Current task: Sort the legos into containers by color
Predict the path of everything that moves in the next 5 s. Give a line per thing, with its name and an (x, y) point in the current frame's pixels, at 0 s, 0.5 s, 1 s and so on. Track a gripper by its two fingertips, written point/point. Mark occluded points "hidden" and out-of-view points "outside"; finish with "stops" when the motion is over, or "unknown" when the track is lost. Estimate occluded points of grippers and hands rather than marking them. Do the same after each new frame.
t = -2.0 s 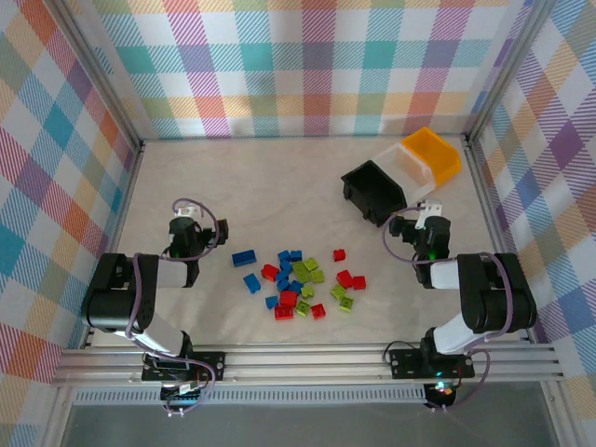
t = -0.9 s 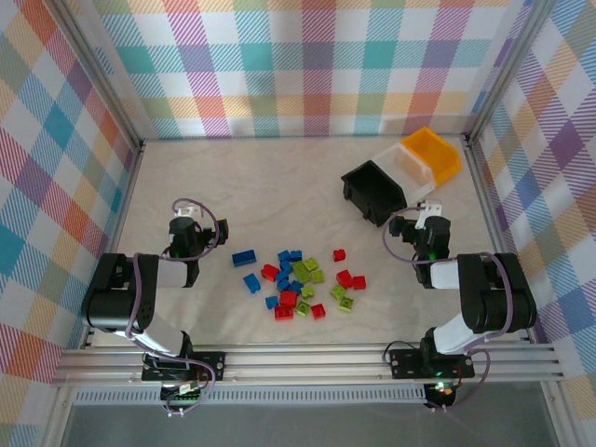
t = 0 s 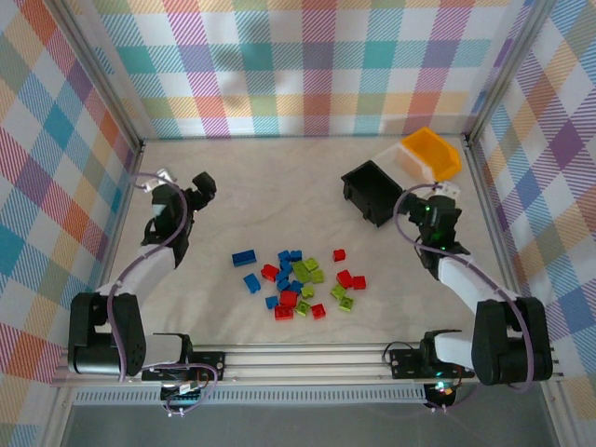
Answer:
joined black, white and orange bins: (402, 174) (402, 174) (402, 174) (402, 175) (391, 181) (354, 195) (354, 195) (354, 195) (353, 195) (352, 199) (329, 202)
robot's left gripper: (179, 194)/(204, 177) (184, 189)/(202, 166) (214, 206)/(237, 186) (233, 220)/(256, 203) (231, 226)/(255, 209) (220, 229)/(243, 210) (224, 230)/(246, 211) (268, 210)/(289, 197) (290, 206)/(300, 200) (293, 202)/(294, 201) (272, 199)/(274, 199)
robot's right gripper: (412, 193)/(443, 204) (391, 182)/(419, 192) (372, 191)/(401, 199) (352, 190)/(380, 198) (316, 195)/(343, 201) (270, 196)/(298, 200) (300, 170)/(331, 176) (337, 173)/(361, 183) (352, 177)/(380, 183) (356, 182)/(385, 187) (356, 192)/(385, 194)

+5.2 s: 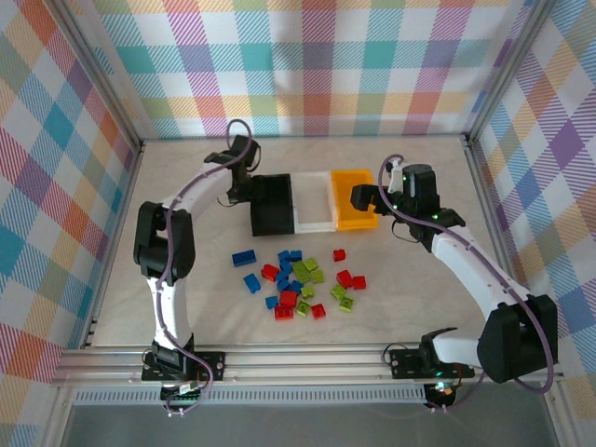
joined black, white and orange bins: (313, 201) (309, 201) (305, 202) stops
robot's left gripper: (252, 198)/(254, 197) (236, 197)/(244, 196) (229, 182)/(257, 172) (239, 239)/(267, 225) (228, 252)/(254, 236) (227, 255)/(254, 239) (227, 256)/(254, 239) (227, 256)/(254, 240) (222, 263)/(249, 246) (218, 271)/(245, 255) (224, 265)/(254, 252)
robot's right gripper: (356, 192)/(385, 194) (355, 194)/(384, 196) (334, 220)/(361, 218) (311, 306)/(330, 295) (325, 316)/(344, 306) (340, 310)/(360, 303) (341, 308)/(356, 302) (339, 297)/(352, 293) (334, 204)/(346, 204) (327, 192)/(348, 193) (330, 201)/(352, 200)

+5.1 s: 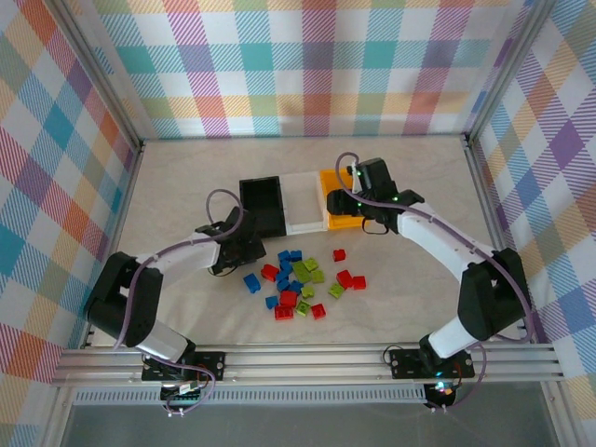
robot's left gripper: (225, 262)/(255, 251) (228, 262)/(248, 255) (227, 246)/(246, 238) (248, 202)/(265, 194) (243, 198)/(270, 188) (242, 210)/(272, 196) (218, 267)/(246, 251) (217, 272)/(245, 257) (217, 273)/(246, 258) (214, 274)/(243, 258) (211, 281)/(241, 265)
robot's right gripper: (331, 202)/(353, 201) (333, 202)/(354, 201) (349, 194)/(371, 196) (357, 195)/(379, 199) (355, 195)/(378, 199) (336, 234)/(358, 234) (332, 262)/(354, 259) (330, 252)/(348, 250) (332, 250)/(342, 249) (303, 209)/(313, 207) (294, 195)/(309, 193)

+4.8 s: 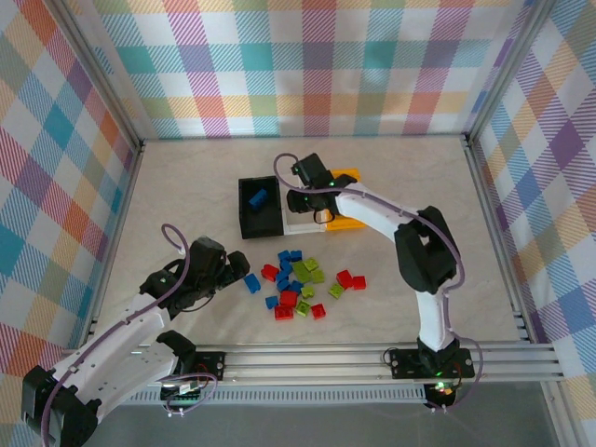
blue lego brick: (251, 283) (251, 283) (250, 284) (250, 284) hidden (257, 213) stops
red lego brick: (345, 278) (345, 278) (345, 278) (345, 278) (345, 278) (345, 278) (345, 278) (345, 278) (335, 258) (319, 224) (306, 196)
robot's left gripper: (212, 279)/(241, 263) (215, 281)/(245, 268) (240, 282)/(261, 276) (244, 282)/(254, 279) (245, 213)/(254, 209) (244, 203)/(263, 197) (248, 214)/(280, 203) (232, 263)/(263, 251) (229, 263)/(260, 251) (226, 267)/(257, 254) (227, 271)/(259, 260)
robot's right gripper: (294, 201)/(304, 199) (292, 192)/(312, 189) (309, 212)/(329, 209) (314, 216)/(334, 213) (319, 225)/(340, 221) (326, 231)/(349, 228) (337, 268)/(357, 266) (335, 278)/(352, 274) (337, 270)/(346, 267) (300, 202)/(310, 199) (291, 187)/(310, 184)

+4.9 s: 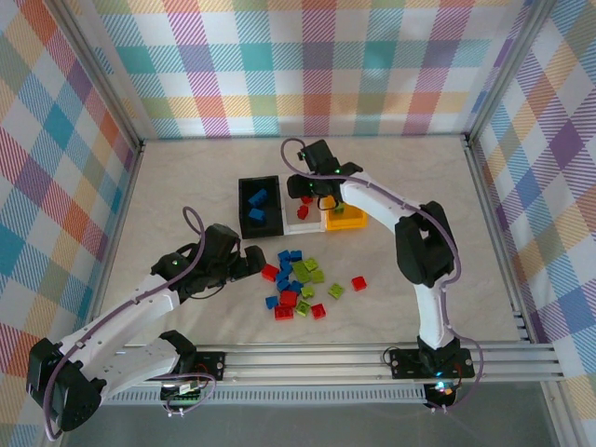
red lego brick: (270, 272) (270, 272) hidden (268, 276) (258, 288) (255, 291) (259, 278) (274, 243) (289, 207) (292, 199) (292, 199)
robot's left gripper: (227, 271)/(258, 259) (236, 275)/(266, 267) (248, 279)/(274, 276) (255, 264)/(278, 260) (236, 284)/(262, 279) (243, 289)/(262, 285) (259, 267)/(269, 264) (292, 195)/(301, 193) (287, 193)/(316, 189) (263, 223)/(297, 216) (232, 273)/(264, 263)
robot's right gripper: (293, 189)/(310, 186) (303, 213)/(323, 208) (321, 247)/(341, 243) (326, 245)/(345, 241) (327, 244)/(347, 240) (328, 248)/(348, 244) (331, 245)/(351, 241) (337, 248)/(357, 245) (338, 249)/(360, 245) (334, 262)/(354, 258) (346, 282)/(365, 280)

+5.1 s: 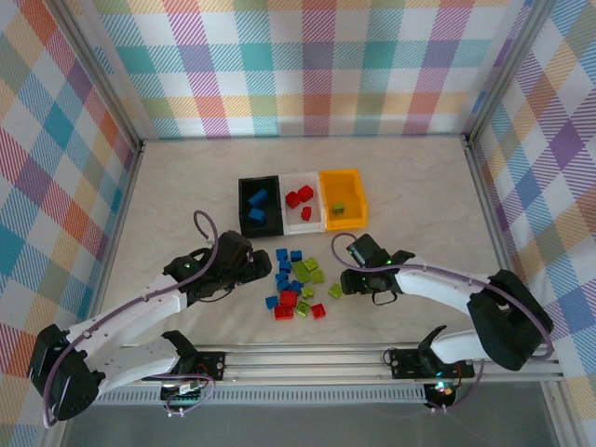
small red lego brick: (318, 311) (318, 311) (318, 311) (318, 311) (318, 311) hidden hidden hidden hidden (294, 218) (296, 217)
robot's left gripper: (231, 273)/(263, 263) (228, 275)/(260, 264) (223, 278)/(255, 268) (222, 280)/(254, 269) (228, 279)/(261, 272) (228, 280)/(261, 273) (227, 279)/(260, 273) (227, 279)/(260, 272) (227, 279)/(260, 272) (226, 281)/(259, 274) (249, 285)/(275, 284)
robot's right gripper: (347, 285)/(365, 282) (352, 281)/(361, 279) (303, 211)/(312, 210) (291, 192)/(310, 190) (307, 227)/(327, 222) (312, 314)/(331, 304) (312, 319)/(329, 308) (313, 309)/(323, 303) (304, 236)/(314, 233) (291, 198)/(309, 195) (307, 211)/(326, 207)

